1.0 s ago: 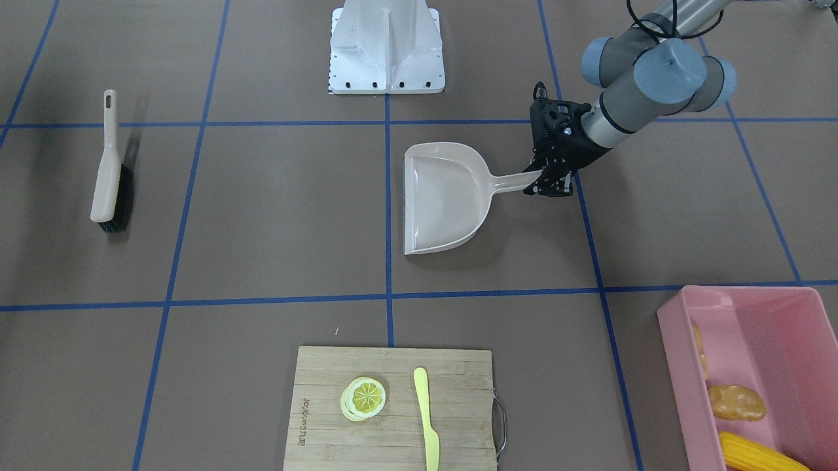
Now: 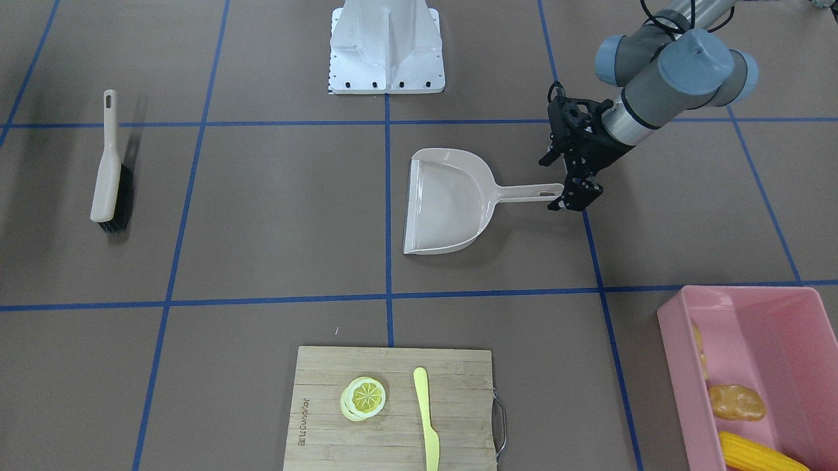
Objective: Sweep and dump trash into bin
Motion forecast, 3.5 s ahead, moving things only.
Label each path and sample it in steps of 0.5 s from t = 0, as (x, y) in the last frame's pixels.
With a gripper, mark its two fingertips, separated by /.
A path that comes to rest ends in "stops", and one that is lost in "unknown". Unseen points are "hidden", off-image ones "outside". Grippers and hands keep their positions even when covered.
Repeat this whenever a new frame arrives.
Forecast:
robot's left gripper: (550, 208)/(543, 168) (685, 228)/(652, 190) (827, 173)/(769, 158) outside/(796, 153) (836, 167)/(792, 168) (836, 166)/(795, 172) (836, 159)/(795, 165) (837, 158)/(797, 163)

